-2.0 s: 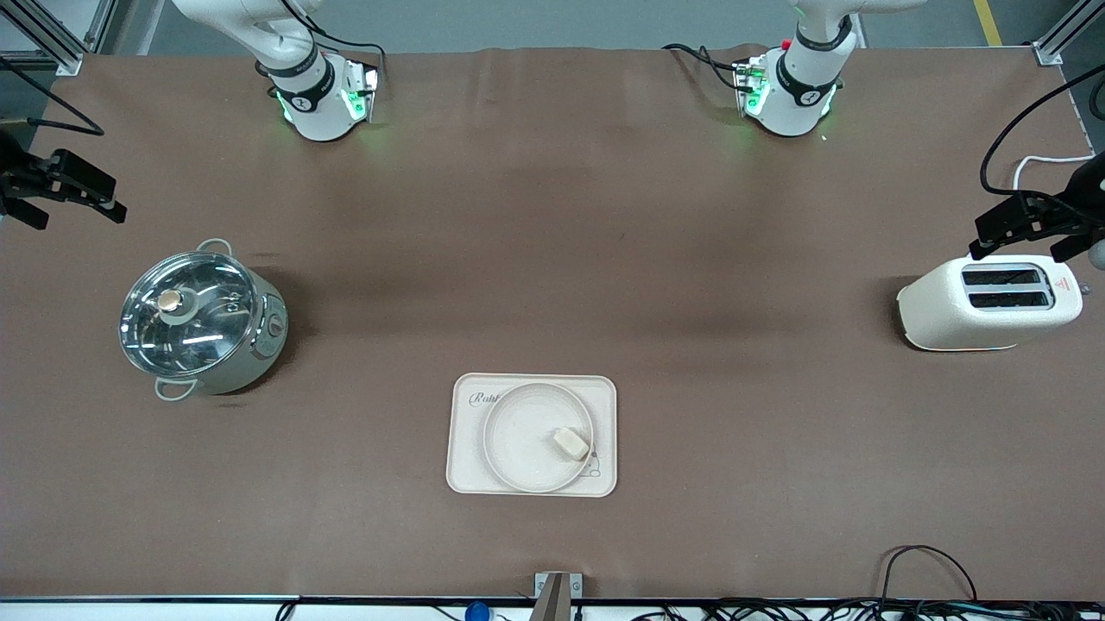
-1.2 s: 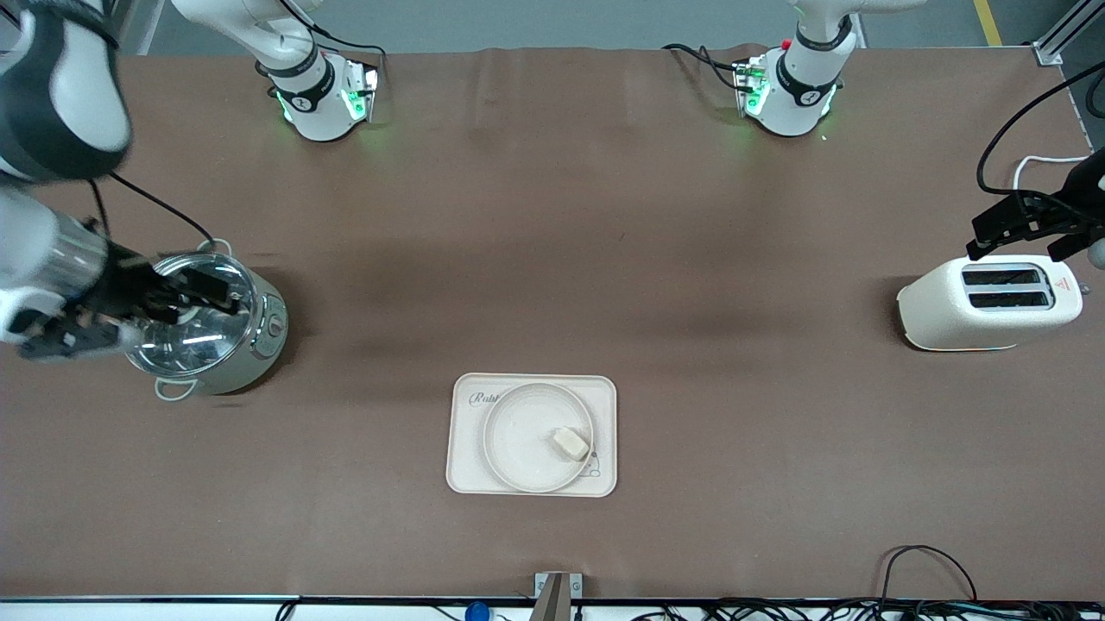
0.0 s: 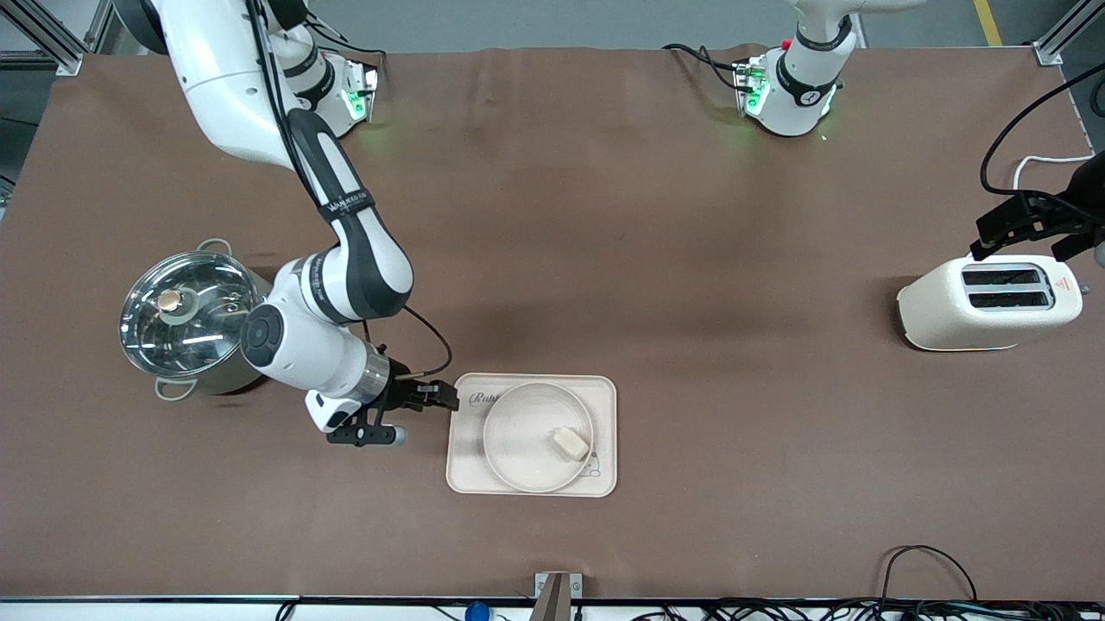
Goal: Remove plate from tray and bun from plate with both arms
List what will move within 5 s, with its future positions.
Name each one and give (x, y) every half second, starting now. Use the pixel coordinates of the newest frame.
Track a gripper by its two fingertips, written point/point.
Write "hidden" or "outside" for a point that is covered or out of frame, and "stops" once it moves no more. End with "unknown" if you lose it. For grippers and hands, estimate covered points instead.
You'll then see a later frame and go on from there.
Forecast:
round cream plate: (539, 436) (539, 436) (539, 436) (539, 436) (539, 436) (543, 436) (553, 407) (555, 334) (558, 300) stops
small white bun: (570, 443) (570, 443) (570, 443) (570, 443) (570, 443) (575, 439) (589, 402) (588, 327) (586, 292) stops
robot's left gripper: (978, 254)/(1053, 254) (977, 254)/(1053, 254) (976, 254)/(1051, 255) (976, 254)/(1051, 255) (976, 254)/(1051, 255) (976, 254)/(1051, 255) (976, 254)/(1051, 255) (977, 254)/(1052, 255) (965, 249)/(1040, 250) (840, 221)/(911, 223) (714, 206)/(781, 206)
robot's right gripper: (421, 406)/(455, 406) (455, 425)/(481, 425) (482, 428)/(503, 428) (488, 428)/(497, 428) (487, 430)/(492, 430) (490, 434)/(492, 434) (499, 413)/(502, 413) (498, 343)/(500, 343) (508, 314)/(511, 313) stops

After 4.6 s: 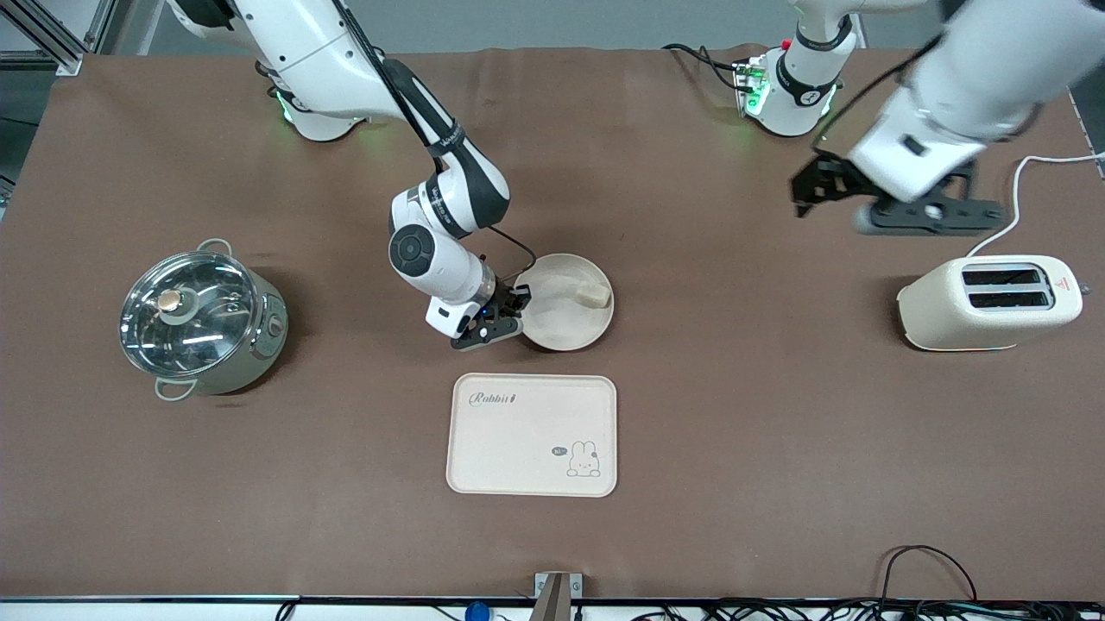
small white bun: (589, 295) (589, 295) (589, 295) (589, 295) hidden hidden hidden hidden hidden (656, 313) (736, 327)
robot's left gripper: (797, 210)/(868, 211) (699, 219)/(764, 221) (639, 268)/(695, 261) (573, 295)/(621, 283) (571, 319)/(613, 301) (578, 320)/(617, 301) (575, 312)/(604, 297) (585, 304)/(586, 303) (585, 309)/(586, 309) (671, 336)/(673, 336) (748, 348)/(750, 348)
robot's right gripper: (515, 315)/(517, 314) (508, 318)/(520, 314) (456, 334)/(498, 327) (327, 339)/(372, 333) (241, 334)/(291, 330) (191, 316)/(251, 311) (96, 278)/(162, 278) (38, 231)/(108, 235) (34, 228)/(105, 227) (40, 231)/(112, 229) (42, 232)/(114, 229)

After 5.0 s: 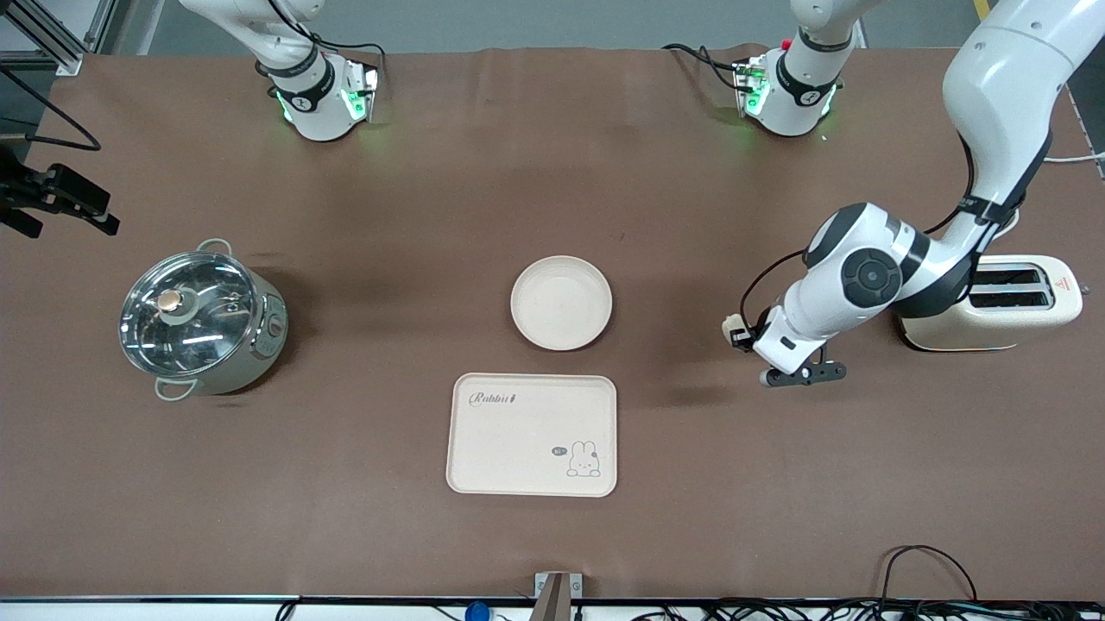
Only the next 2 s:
robot's left gripper: (748, 348)/(749, 348) (742, 353)/(761, 351) (753, 370)/(802, 365) (783, 367)/(837, 359) (862, 305)/(928, 300)

